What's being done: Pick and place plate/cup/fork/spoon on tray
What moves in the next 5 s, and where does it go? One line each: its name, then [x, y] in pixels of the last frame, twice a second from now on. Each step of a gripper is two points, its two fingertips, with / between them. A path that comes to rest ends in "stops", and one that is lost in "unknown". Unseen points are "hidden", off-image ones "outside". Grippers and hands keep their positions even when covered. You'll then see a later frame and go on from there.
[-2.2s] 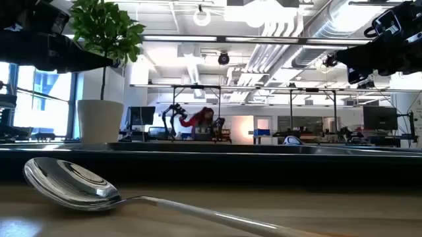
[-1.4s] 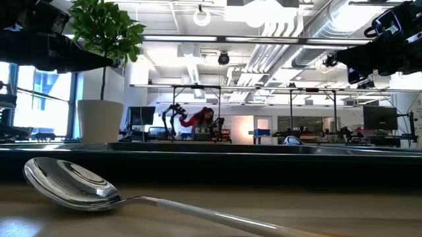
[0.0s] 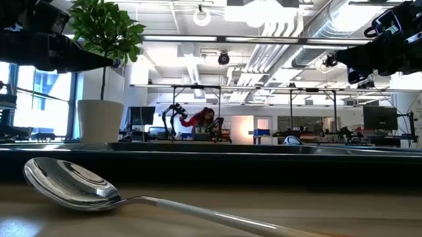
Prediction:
robot's left gripper: [113, 62]/[113, 62] [113, 62]/[113, 62] [114, 48]/[114, 48] [114, 39]/[114, 39] [113, 24]/[113, 24] [122, 57]/[122, 57] [127, 63]/[127, 63] [154, 63]/[157, 61] [192, 81]/[199, 78] [190, 91]/[197, 91] [184, 112]/[190, 114]
robot's right gripper: [337, 56]/[337, 56] [337, 56]/[337, 56] [337, 56]/[337, 56] [323, 59]/[323, 59] [333, 77]/[333, 77] [316, 92]/[321, 94] [299, 91]/[308, 93] [289, 103]/[298, 103] [294, 109]/[303, 112] [303, 120]/[314, 128] [343, 143]/[361, 151]

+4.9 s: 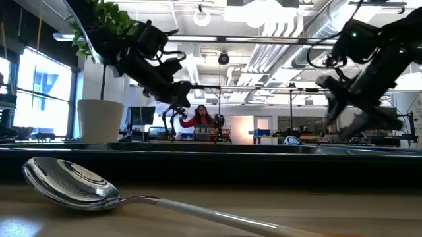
blue plate: hidden hidden hidden hidden hidden hidden hidden hidden [304, 140] [280, 132] [256, 124]
robot's left gripper: [184, 106]/[190, 108] [183, 121]/[189, 122] [183, 126]/[189, 128] [180, 130]/[186, 132] [180, 130]/[186, 132] [180, 130]/[186, 132] [181, 130]/[187, 132] [183, 128]/[189, 129] [186, 126]/[192, 127] [190, 122]/[195, 124] [204, 92]/[208, 90]
robot's right gripper: [324, 132]/[340, 141] [355, 149]/[376, 156] [345, 148]/[365, 154] [351, 152]/[372, 158] [348, 144]/[368, 151] [352, 141]/[371, 148] [348, 146]/[366, 154] [349, 153]/[356, 155] [336, 134]/[337, 134] [314, 86]/[314, 86] [289, 91]/[289, 91]

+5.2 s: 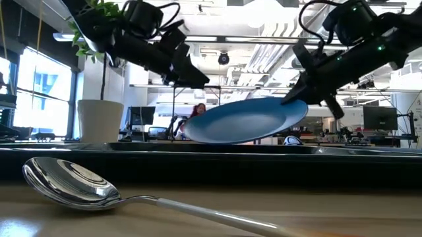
blue plate: [245, 120] [231, 136] [228, 142] [221, 143] [216, 146] stops
robot's left gripper: [206, 84]/[210, 81] [218, 68]/[219, 62] [184, 88]/[181, 89] [174, 92]/[174, 98] [160, 110]/[158, 116] [142, 122]/[139, 129] [87, 123]/[86, 132] [70, 110]/[73, 118] [49, 119]/[60, 118] [12, 138]/[26, 141] [9, 150]/[18, 154]
robot's right gripper: [280, 104]/[280, 104] [273, 126]/[273, 126] [269, 136]/[269, 136] [264, 142]/[264, 142] [257, 130]/[267, 134] [255, 89]/[265, 97] [262, 68]/[271, 80] [259, 68]/[268, 80] [264, 40]/[270, 54] [268, 47]/[274, 60] [268, 47]/[274, 60]

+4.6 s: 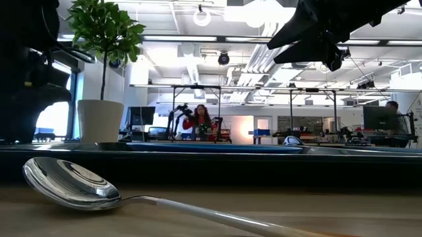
metal spoon with orange-tipped handle: [173, 201] [173, 201] [173, 201] [173, 201] [173, 201] [173, 201] [173, 201] [173, 201] [207, 195] [250, 188] [276, 181]
black tray: [211, 165] [211, 165] [211, 165] [211, 165] [211, 165] [211, 165] [211, 165] [211, 165] [211, 165] [210, 165] [203, 162]
robot's left gripper: [10, 140]/[24, 144] [13, 154]/[20, 157] [37, 129]/[37, 129] [52, 120]/[54, 121] [30, 149]/[33, 152] [63, 121]/[64, 122] [90, 100]/[90, 100] [94, 97]/[93, 98] [109, 90]/[108, 91] [115, 91]/[114, 92] [116, 90]/[115, 91]
robot's right gripper: [268, 47]/[274, 60] [268, 46]/[274, 60] [266, 64]/[273, 75] [266, 64]/[273, 76] [266, 64]/[273, 76] [273, 52]/[269, 71] [248, 129]/[244, 131] [188, 158]/[196, 166] [169, 192]/[182, 196] [247, 197]/[248, 195] [287, 184]/[282, 179]

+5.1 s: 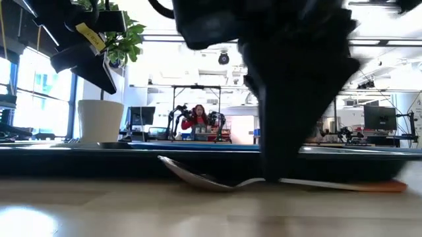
metal spoon with orange-tipped handle: [280, 180] [264, 172] [267, 173] [263, 167] [240, 93] [236, 87] [236, 81] [234, 78] [224, 86] [167, 99] [94, 112]
black tray: [201, 162] [185, 158] stops
robot's left gripper: [116, 90]/[115, 91] [114, 89]/[114, 91] [116, 88]/[116, 89] [115, 89]/[115, 90] [111, 94]/[111, 94] [162, 59]/[166, 59] [202, 33]/[205, 24] [204, 50]/[208, 43] [205, 62]/[205, 61] [167, 68]/[167, 68] [106, 93]/[105, 93]
robot's right gripper: [268, 177]/[265, 171] [276, 172]/[273, 166] [275, 190]/[273, 183] [279, 195]/[278, 194] [228, 75]/[228, 75] [238, 94]/[238, 94] [238, 79]/[238, 79] [229, 81]/[229, 81] [227, 82]/[227, 82] [214, 87]/[221, 83] [218, 104]/[227, 97]

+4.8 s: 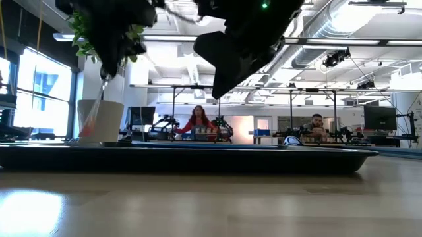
metal spoon with orange-tipped handle: [97, 104] [89, 125] [91, 136] [101, 140] [110, 144] stops
metal fork: [67, 143] [67, 143] [67, 143] [67, 143] [67, 143] [67, 143] [67, 143] [67, 143] [66, 143] [60, 143] [49, 141]
robot's left gripper: [114, 75]/[114, 75] [103, 112]/[103, 112] [108, 148]/[104, 146] [118, 147]/[112, 146] [133, 131]/[126, 132] [94, 131]/[86, 131] [84, 138]/[74, 138] [75, 138]/[67, 135] [75, 138]/[67, 136] [57, 147]/[48, 145] [51, 144]/[50, 143]
robot's right gripper: [216, 96]/[226, 90] [217, 103]/[226, 97] [218, 103]/[226, 97] [219, 103]/[228, 97] [220, 103]/[228, 97] [227, 102]/[235, 95] [227, 101]/[236, 94] [213, 106]/[224, 100] [216, 115]/[226, 109] stops

